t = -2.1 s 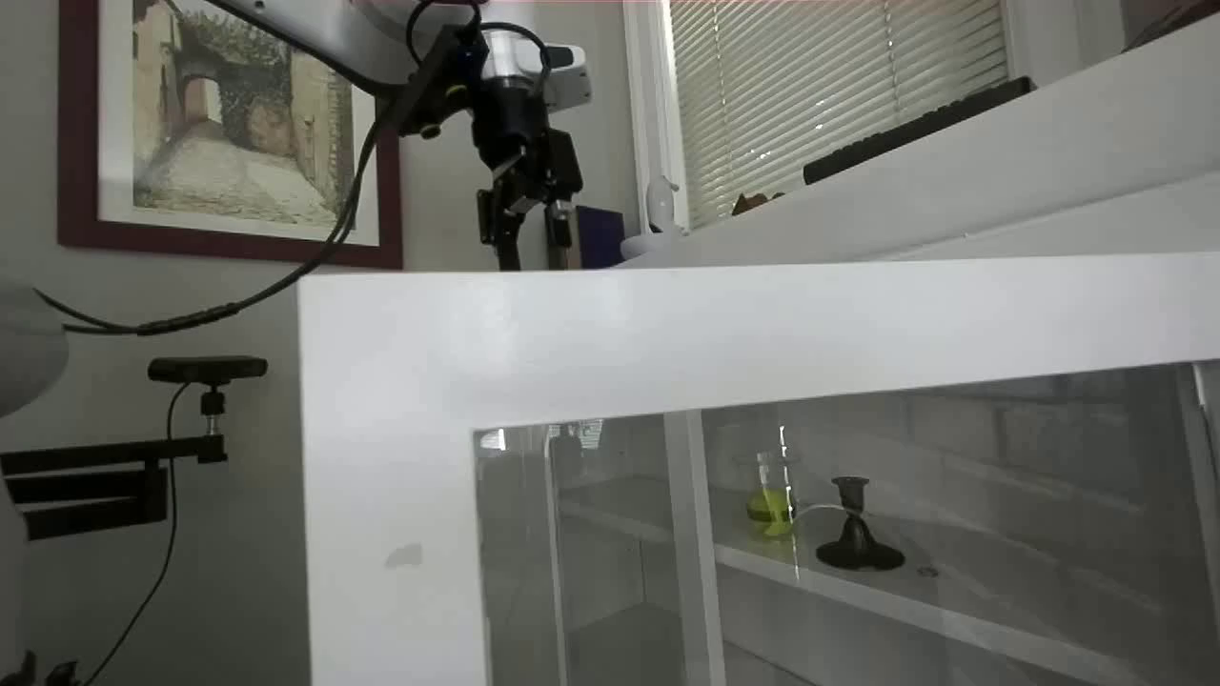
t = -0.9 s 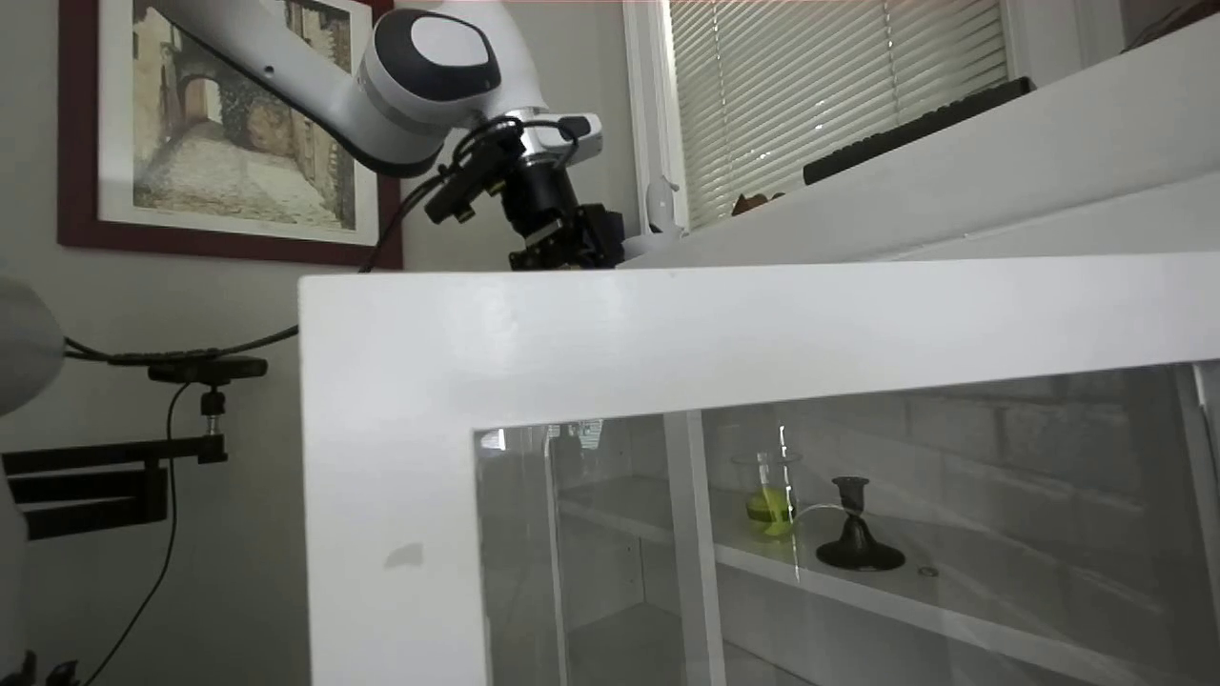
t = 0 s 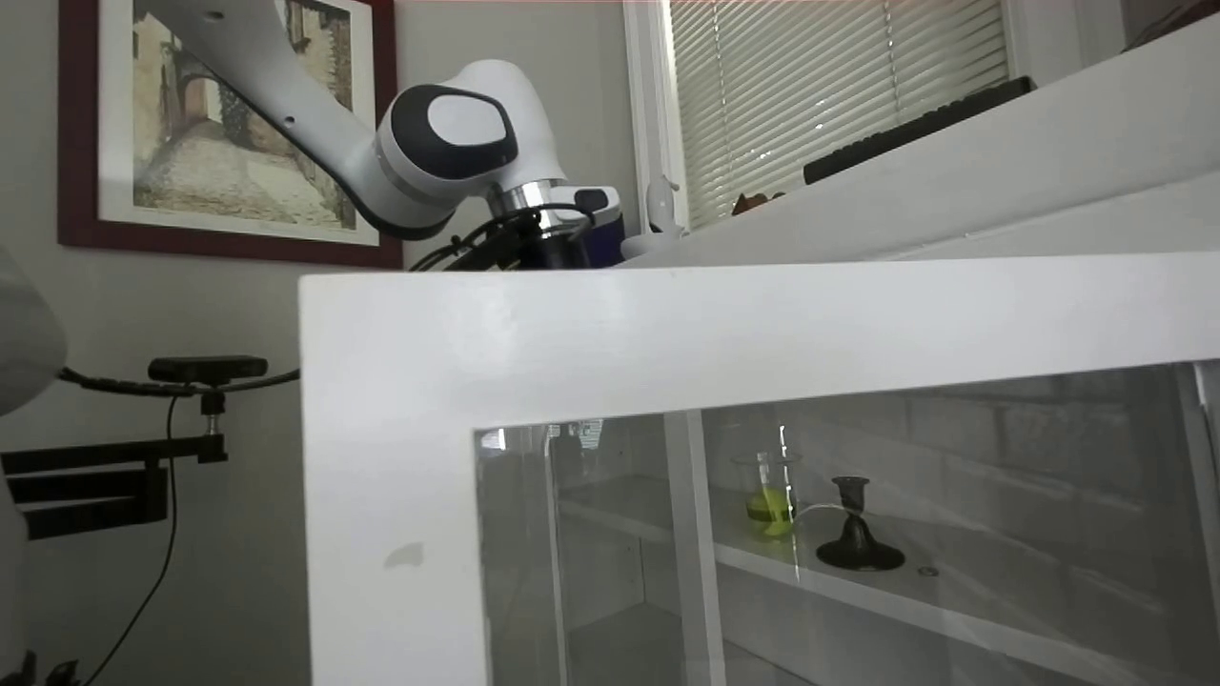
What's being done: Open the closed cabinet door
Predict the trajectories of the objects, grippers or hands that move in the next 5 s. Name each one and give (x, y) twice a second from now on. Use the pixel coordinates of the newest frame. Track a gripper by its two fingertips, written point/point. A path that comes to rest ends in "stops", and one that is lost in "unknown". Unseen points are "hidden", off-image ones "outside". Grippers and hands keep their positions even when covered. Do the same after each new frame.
gripper: (622, 386)/(570, 397) (658, 394)/(603, 411) (679, 415)/(620, 433) (677, 414)/(618, 434) (687, 412)/(626, 441) (685, 415)/(625, 451) (722, 391)/(660, 434) (748, 369)/(689, 410) (738, 390)/(679, 426) (734, 408)/(678, 441) (735, 410)/(677, 442)

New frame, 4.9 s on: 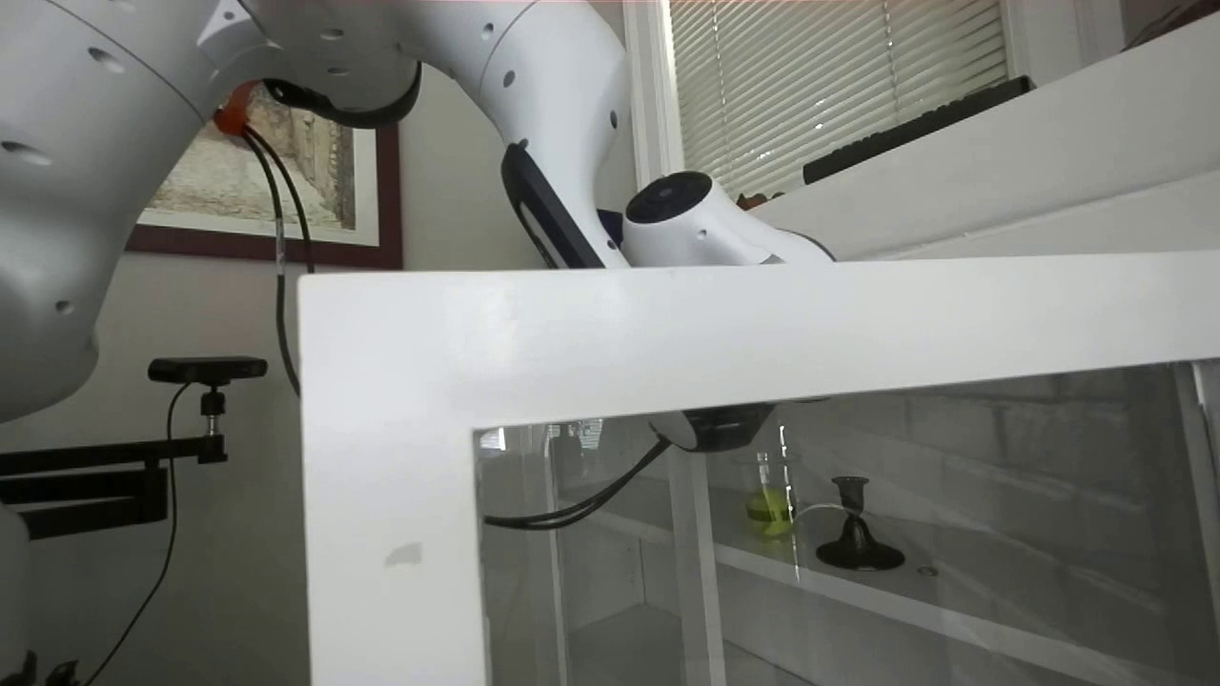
white glass-paned cabinet door: (629, 543) (629, 543) (629, 543) (625, 543) (615, 543) (607, 543) (594, 543) (549, 543) (475, 543) (427, 542) (407, 540)
gripper: (735, 410)/(678, 442) (730, 407)/(678, 441) (701, 419)/(654, 454) (690, 426)/(646, 463) (663, 433)/(620, 472) (653, 437)/(607, 473) (637, 445)/(583, 472) (589, 453)/(526, 466) (463, 462)/(392, 456) (406, 474)/(331, 461) (366, 475)/(286, 463)

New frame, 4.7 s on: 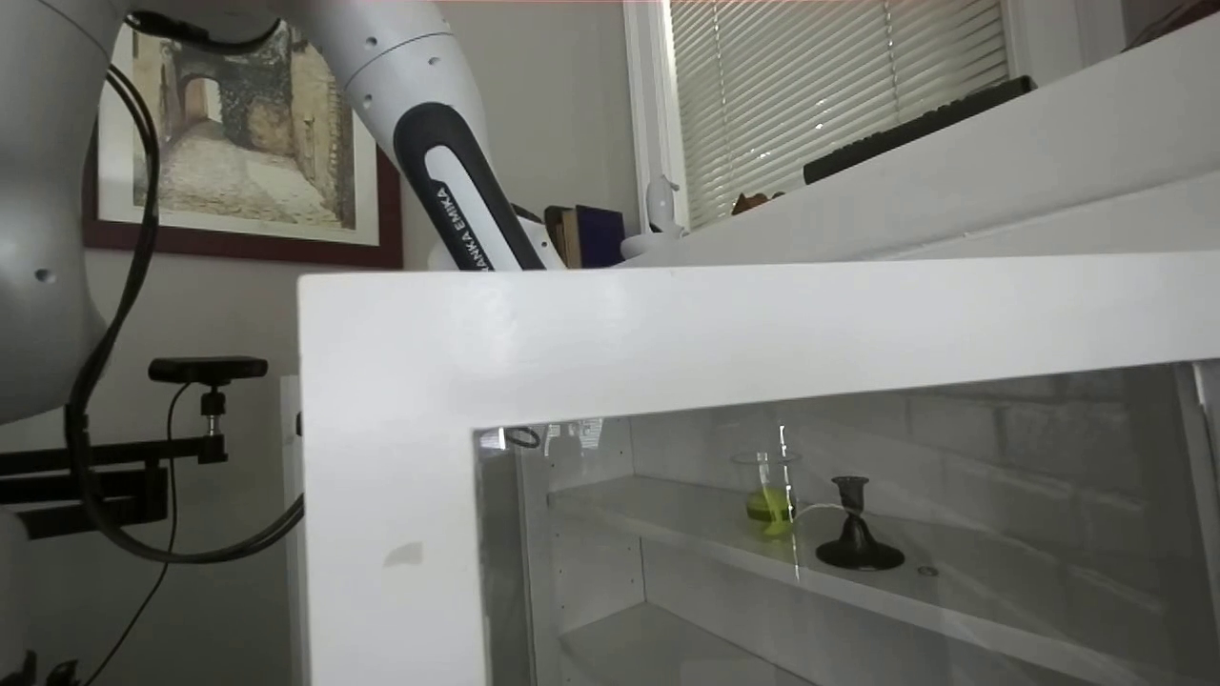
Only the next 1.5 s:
gripper: (385, 482)/(307, 468) (373, 466)/(293, 457) (451, 541)/(370, 544) (533, 526)/(446, 526)

